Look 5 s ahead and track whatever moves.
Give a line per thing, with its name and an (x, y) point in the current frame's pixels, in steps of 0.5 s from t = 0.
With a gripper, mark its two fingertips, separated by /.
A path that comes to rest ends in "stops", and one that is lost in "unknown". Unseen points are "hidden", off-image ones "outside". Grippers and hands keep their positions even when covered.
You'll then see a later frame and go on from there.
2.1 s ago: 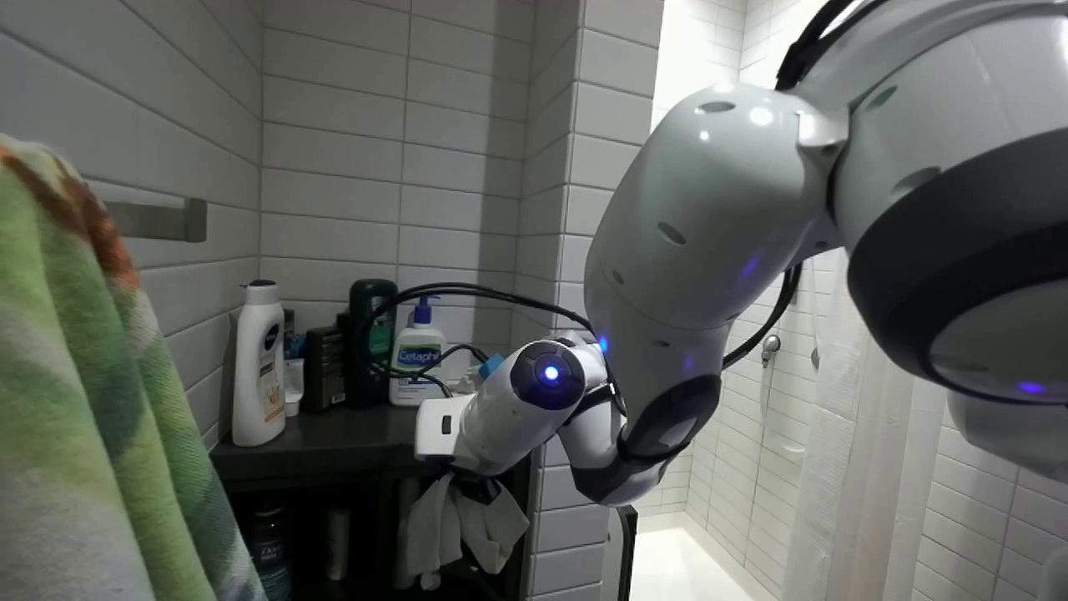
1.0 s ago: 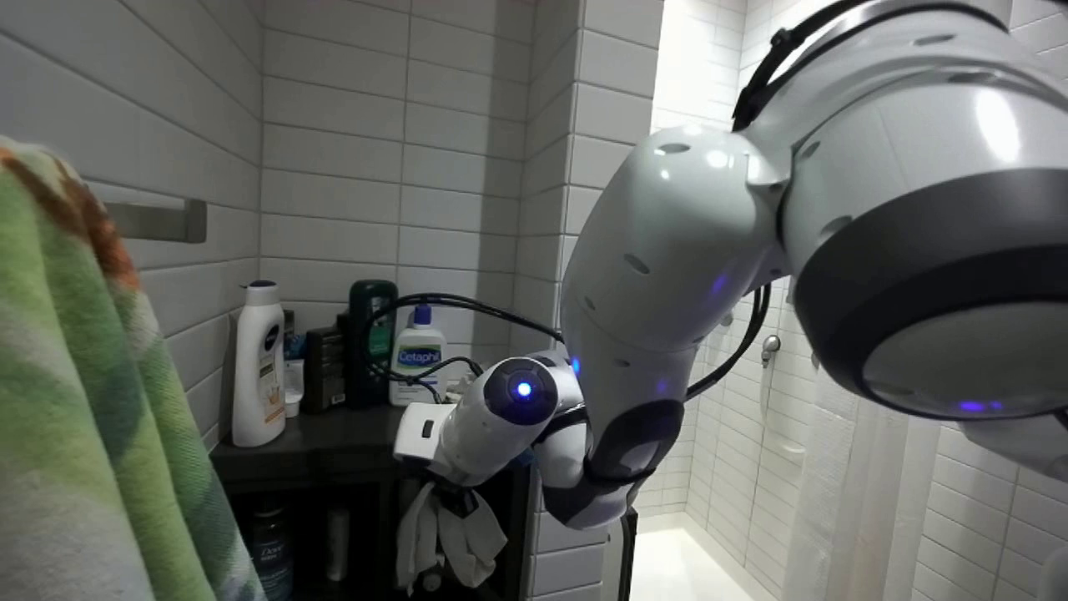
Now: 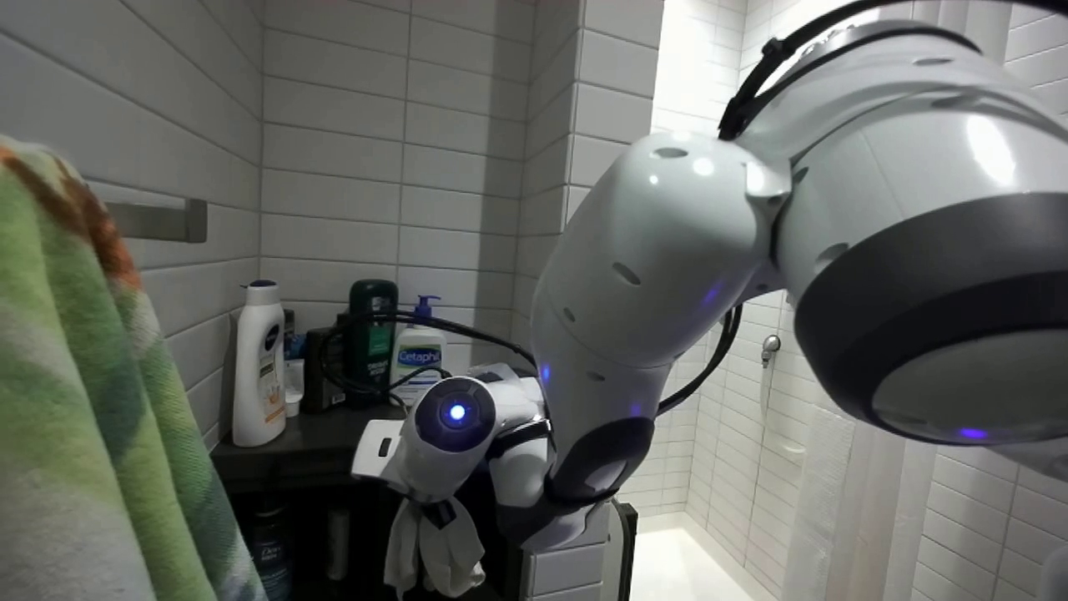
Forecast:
white cloth: (432, 549) (440, 552) (447, 554) (454, 563) (464, 579) (472, 579) (473, 570) (473, 562) (472, 561) (471, 564) (480, 564)
gripper: (416, 493)/(418, 498) (432, 491)/(434, 496) (449, 495)/(452, 499) (456, 499)/(458, 504) (463, 519)/(465, 524) (473, 515)/(476, 520) (475, 511)/(477, 516) (475, 503)/(477, 508) (475, 502)/(477, 506) (476, 503)/(478, 508) (486, 508)/(488, 513)

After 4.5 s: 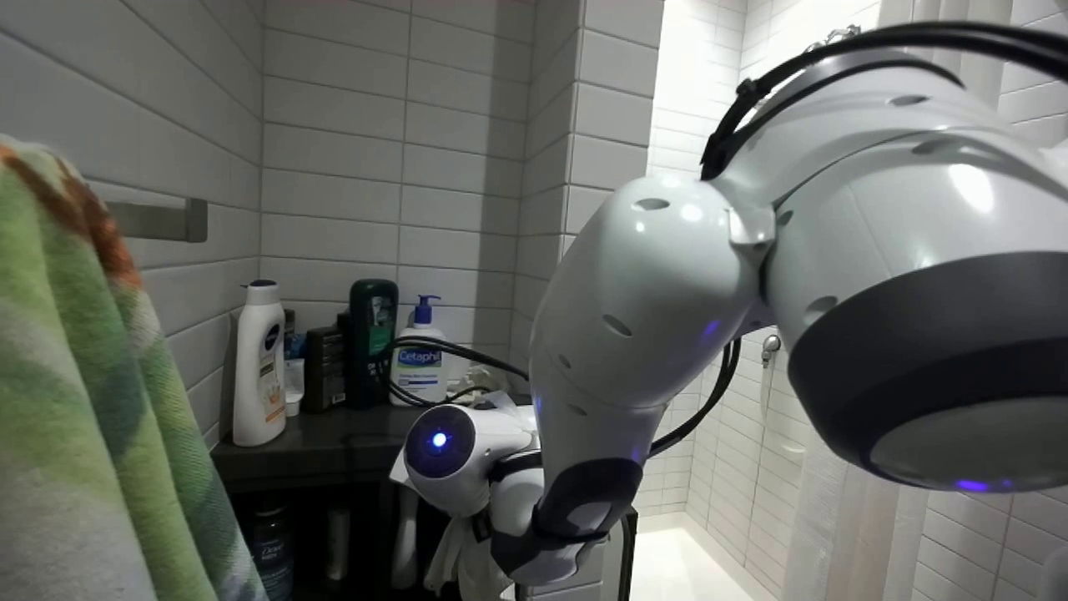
white cloth: (471, 564) (479, 564) (488, 563) (495, 563) (484, 565) (474, 566) (463, 577) (453, 595) (444, 599) hidden hidden
gripper: (476, 503)/(478, 508) (485, 507)/(487, 512) (501, 514)/(503, 519) (499, 503)/(501, 508) (496, 513)/(497, 518) (487, 516)/(488, 521) (469, 523)/(470, 529) (453, 553)/(454, 559) (445, 573)/(447, 580) (411, 568)/(413, 575) (403, 579)/(404, 586)

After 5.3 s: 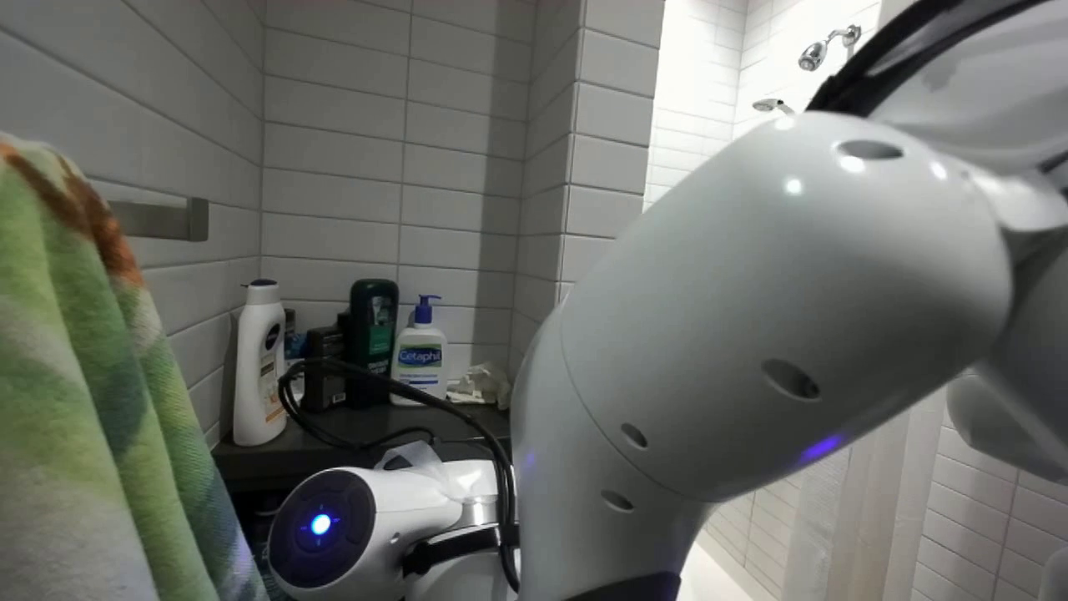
white cloth: hidden hidden hidden hidden (439, 576) (445, 571) (444, 566) (431, 569) (418, 576) (406, 584) (398, 588)
gripper: (407, 570)/(408, 577) (402, 546)/(403, 553) (390, 533)/(390, 539) (420, 510)/(419, 516) (438, 504)/(437, 510) (448, 505)/(448, 510) (454, 507)/(453, 512) (436, 506)/(435, 512) (423, 511)/(421, 517) (412, 514)/(411, 520) (391, 520)/(390, 526)

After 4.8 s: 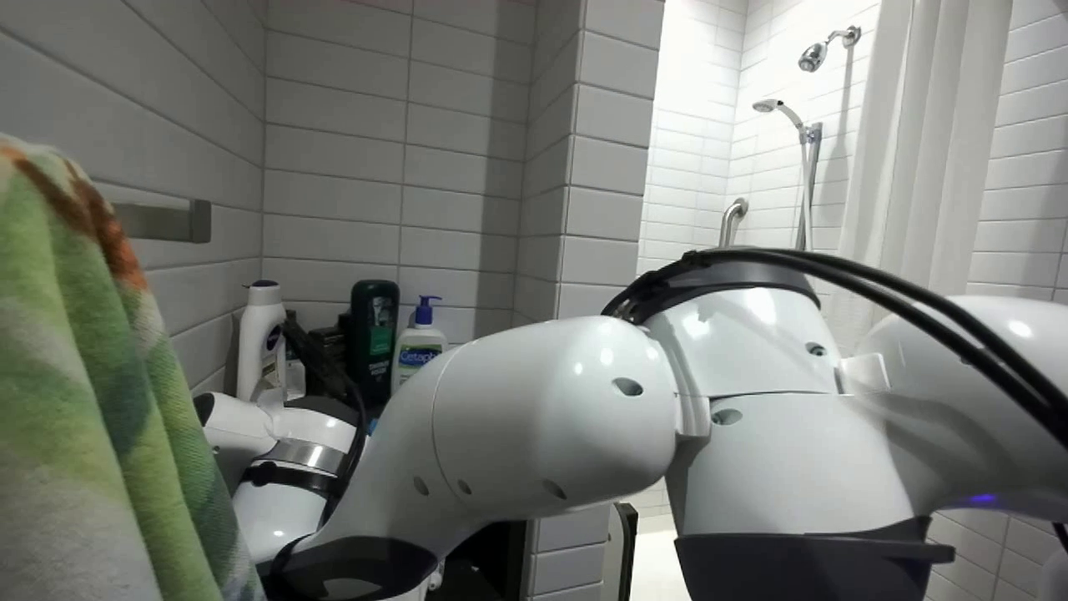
white cloth: (399, 589) (397, 586) (395, 582) (396, 575) (428, 519) (457, 475) (472, 477) (495, 527) (507, 538) (475, 537) (441, 553)
gripper: (391, 521)/(390, 527) (392, 520)/(391, 526) (396, 513)/(396, 518) (405, 498)/(405, 504) (402, 448)/(404, 453) (442, 426)/(445, 430) (456, 427)/(459, 432) (476, 470)/(481, 475) (484, 475)/(488, 482) (454, 474)/(458, 481) (414, 494)/(419, 502)

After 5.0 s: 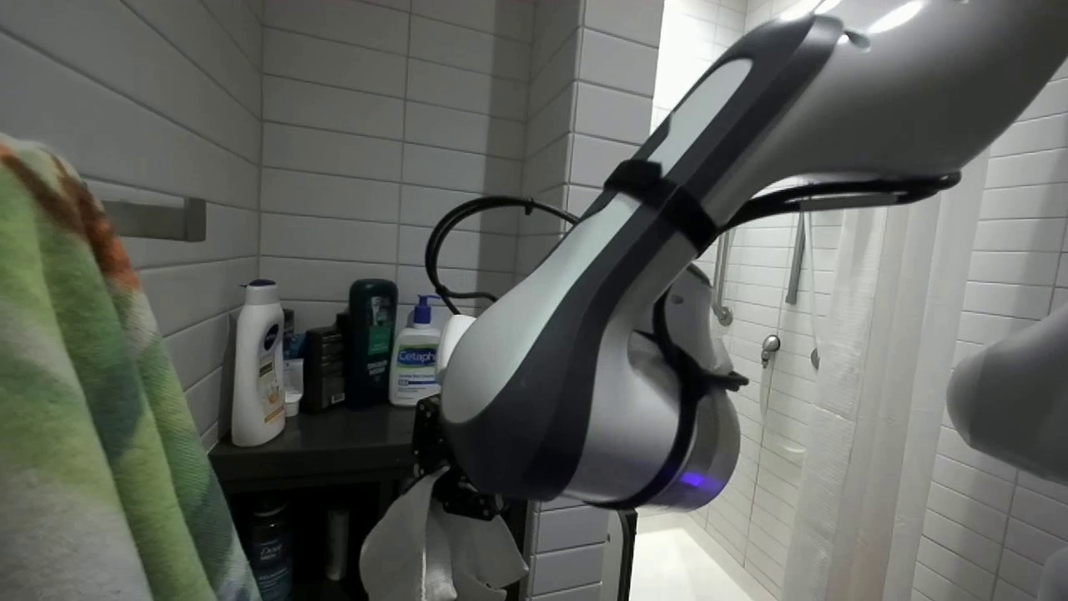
gripper: (414, 494)/(419, 502) (435, 546)/(439, 553) (496, 507)/(498, 514) (519, 459)/(520, 465) (484, 468)/(485, 474) (462, 503)/(464, 510) (464, 517)/(466, 523) (471, 529)/(472, 536) (471, 531)/(472, 538) (470, 523)/(471, 530) (470, 513)/(470, 519)

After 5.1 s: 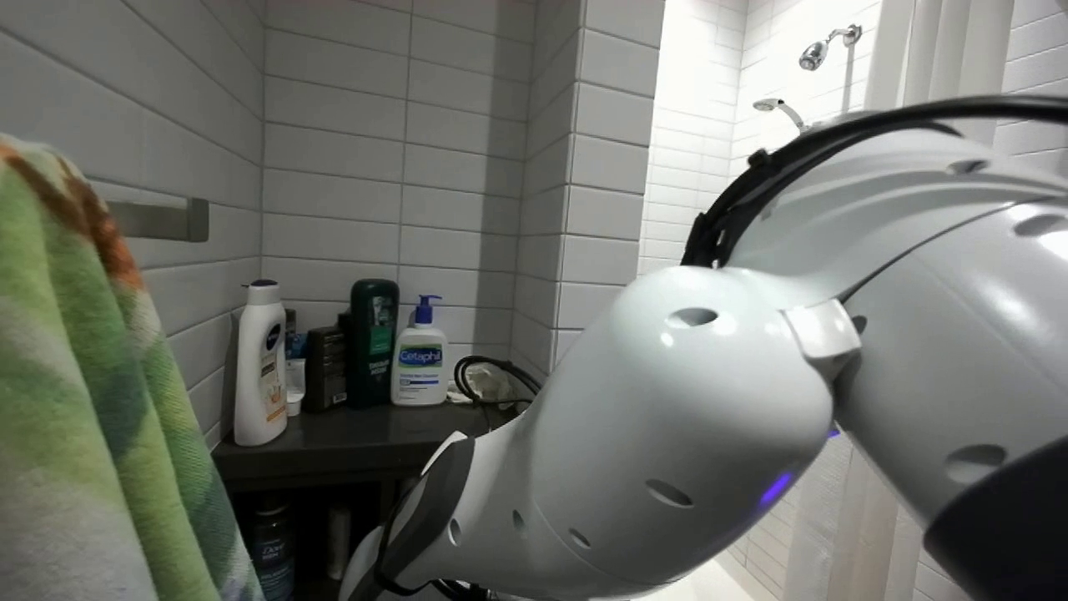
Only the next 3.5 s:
gripper: (468, 511)/(469, 517) (462, 503)/(462, 509) (479, 493)/(479, 499) (485, 492)/(486, 498) (483, 488)/(486, 516) (480, 489)/(486, 540) (476, 481)/(482, 540) (474, 481)/(479, 540)

